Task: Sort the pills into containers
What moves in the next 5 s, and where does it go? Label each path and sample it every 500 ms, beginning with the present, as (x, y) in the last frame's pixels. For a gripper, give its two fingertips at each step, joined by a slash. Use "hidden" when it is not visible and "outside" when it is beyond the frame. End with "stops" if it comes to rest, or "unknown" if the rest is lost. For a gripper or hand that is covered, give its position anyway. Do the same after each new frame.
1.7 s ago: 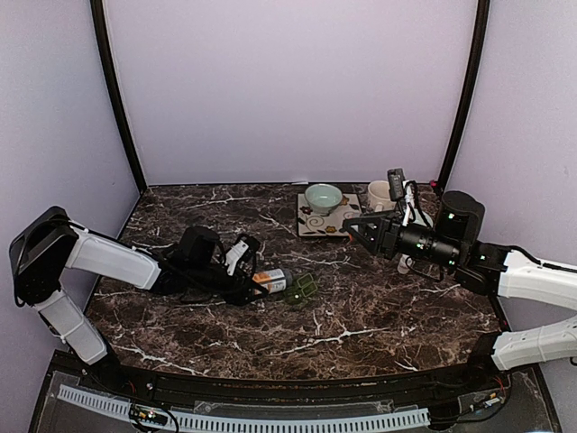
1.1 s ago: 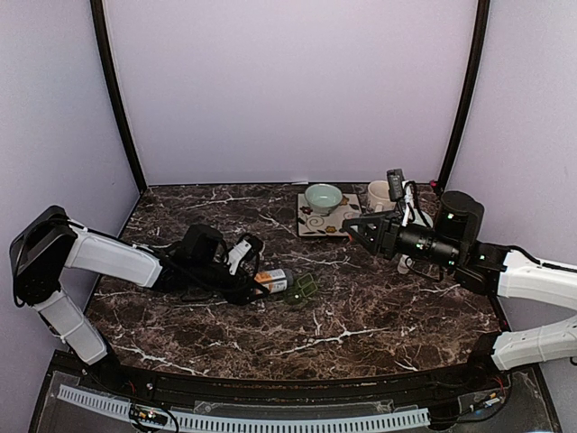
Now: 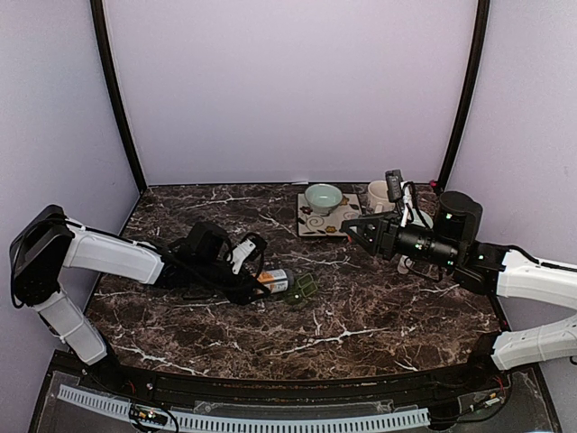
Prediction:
orange-labelled pill bottle: (272, 281) (272, 281) (272, 280) (271, 280) (269, 271) (273, 267) (276, 263) stops
grey bottle cap: (351, 232) (350, 232) (350, 232) (350, 232) (345, 235) (337, 238) (319, 248) (309, 254) (305, 254) stops
robot's left gripper: (257, 283)/(268, 293) (257, 282)/(268, 293) (258, 280)/(269, 291) (257, 281)/(268, 292) (256, 276)/(264, 285) (266, 273)/(266, 280) (272, 268)/(268, 273) stops
robot's right gripper: (344, 225)/(353, 220) (344, 225)/(353, 220) (344, 225)/(353, 221) (344, 225)/(353, 221) (339, 231)/(348, 227) (329, 233)/(337, 228) (312, 243)/(318, 238) (304, 249)/(310, 245) (299, 250)/(305, 246) stops

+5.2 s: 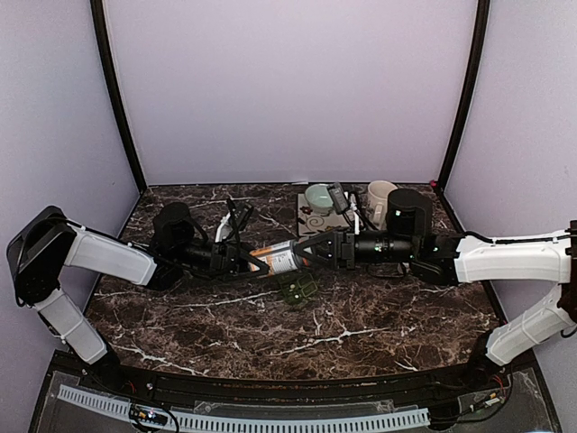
orange-labelled pill bottle: (276, 259) (275, 261) (275, 262) (277, 262) (278, 250) (277, 240) (282, 239) (282, 233) (263, 199) (250, 186) (280, 208)
grey bottle cap: (301, 253) (299, 254) (299, 255) (299, 254) (295, 237) (295, 228) (298, 226) (297, 220) (278, 179) (264, 166) (300, 191)
robot's left gripper: (274, 267)/(267, 271) (273, 270)/(266, 273) (275, 270)/(267, 273) (276, 271)/(268, 275) (276, 261)/(276, 270) (269, 243)/(278, 258) (266, 237)/(281, 257) (263, 228)/(280, 247) (251, 204)/(270, 220) (241, 192)/(257, 206) (280, 225)/(279, 236)
robot's right gripper: (296, 249)/(302, 245) (294, 250)/(300, 247) (293, 252)/(298, 248) (291, 251)/(296, 248) (285, 232)/(293, 235) (283, 220)/(294, 228) (287, 220)/(298, 233) (286, 211)/(299, 223) (288, 230)/(308, 242) (296, 234)/(317, 237) (309, 224)/(328, 214)

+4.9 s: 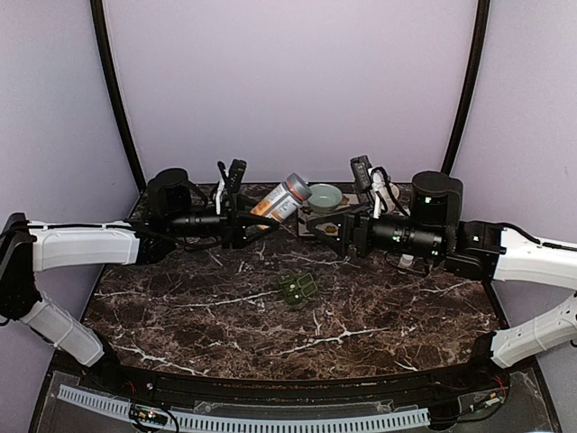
orange-labelled pill bottle: (279, 204) (287, 225) (289, 233) (289, 234) (287, 228) (285, 221) (282, 215) (280, 223) (289, 226) (291, 210) (301, 217)
grey bottle cap: (298, 187) (308, 212) (311, 221) (310, 222) (308, 215) (305, 208) (303, 200) (301, 208) (311, 212) (313, 193) (323, 202)
robot's left gripper: (274, 213)/(277, 225) (285, 241)/(278, 248) (287, 245)/(278, 250) (287, 247)/(278, 252) (287, 246)/(278, 251) (283, 229)/(281, 239) (277, 220)/(286, 238) (272, 223)/(284, 243) (282, 227)/(291, 248) (284, 217)/(292, 236) (289, 222)/(291, 236)
robot's right gripper: (308, 225)/(327, 216) (316, 217)/(334, 206) (308, 223)/(321, 215) (303, 226)/(312, 220) (302, 224)/(309, 220) (297, 206)/(306, 209) (291, 197)/(303, 206) (290, 204)/(303, 213) (302, 204)/(319, 211) (314, 207)/(331, 210) (325, 217)/(342, 214)

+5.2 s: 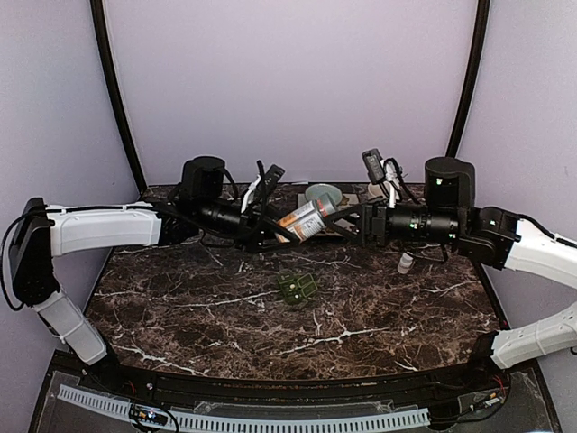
orange-labelled pill bottle: (305, 221) (304, 238) (303, 240) (300, 240) (293, 240) (288, 240) (288, 229) (291, 209) (298, 214) (304, 221) (311, 228)
grey bottle cap: (327, 207) (328, 227) (327, 229) (322, 229) (314, 230) (308, 230) (308, 217) (310, 194) (318, 200) (327, 209) (335, 218)
robot's left gripper: (300, 233)/(297, 242) (300, 250)/(292, 256) (300, 254)/(291, 258) (298, 253)/(290, 257) (288, 234)/(290, 246) (274, 243)/(285, 263) (279, 230)/(291, 251) (280, 215)/(293, 233) (293, 209)/(298, 224) (309, 236)/(304, 244) (309, 242)/(301, 246)
robot's right gripper: (326, 221)/(341, 214) (325, 223)/(339, 214) (320, 226)/(329, 220) (317, 224)/(325, 221) (304, 207)/(316, 211) (297, 225)/(309, 235) (302, 209)/(318, 220) (323, 204)/(341, 214) (332, 203)/(349, 206) (337, 203)/(350, 199) (331, 210)/(343, 205)

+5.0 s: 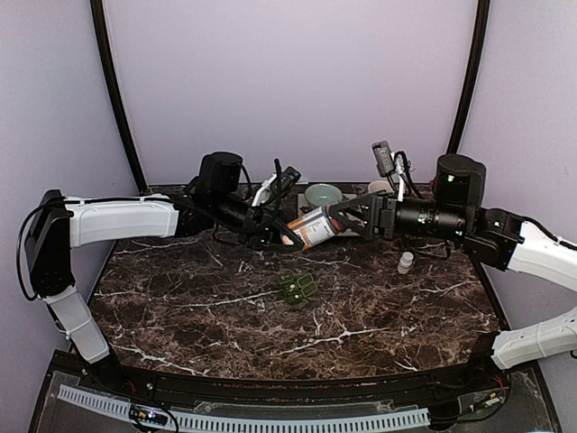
orange-labelled pill bottle: (312, 228) (310, 225) (308, 221) (305, 225) (301, 232) (301, 230) (305, 214) (309, 200) (319, 207) (322, 219) (320, 220)
grey bottle cap: (336, 218) (333, 213) (330, 209) (325, 213) (320, 221) (321, 218) (326, 201) (329, 186) (342, 193) (347, 208) (345, 209)
robot's left gripper: (309, 242)/(301, 247) (309, 243)/(300, 246) (306, 236)/(301, 243) (292, 234)/(300, 252) (285, 231)/(297, 253) (286, 226)/(298, 248) (292, 211)/(307, 233) (293, 205)/(306, 225) (316, 212)/(316, 227) (320, 232)/(314, 241) (319, 233)/(312, 240)
robot's right gripper: (330, 211)/(343, 206) (328, 211)/(336, 208) (320, 205)/(330, 206) (311, 211)/(323, 219) (310, 217)/(321, 230) (310, 210)/(323, 226) (323, 195)/(340, 210) (339, 194)/(356, 202) (339, 201)/(354, 200) (341, 204)/(353, 200) (340, 206)/(347, 204)

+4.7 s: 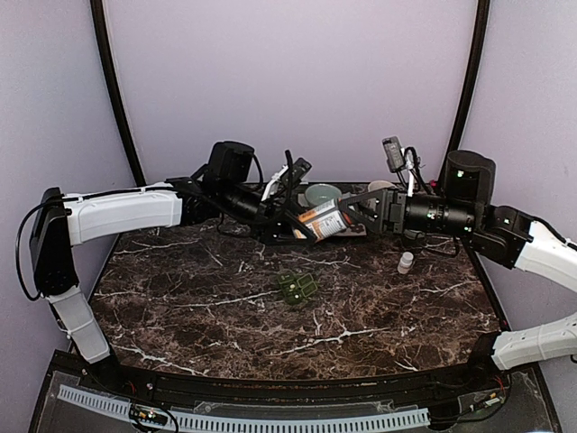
orange-labelled pill bottle: (322, 221) (319, 219) (316, 213) (314, 223) (317, 229) (329, 235) (356, 239) (377, 245) (383, 252) stops
grey bottle cap: (347, 211) (344, 208) (340, 201) (335, 213) (335, 218) (345, 222) (367, 223) (383, 227) (384, 233) stops
robot's left gripper: (319, 232)/(313, 240) (318, 232)/(311, 239) (314, 220)/(315, 233) (302, 219)/(313, 241) (300, 206)/(316, 235) (286, 194)/(312, 229) (271, 203)/(300, 233) (260, 210)/(289, 233) (259, 217)/(287, 238) stops
robot's right gripper: (341, 205)/(351, 202) (338, 206)/(345, 205) (331, 194)/(341, 201) (325, 203)/(336, 216) (322, 203)/(333, 215) (332, 211)/(346, 220) (359, 221)/(378, 222) (375, 231)/(393, 230) (379, 235)/(397, 234) stops

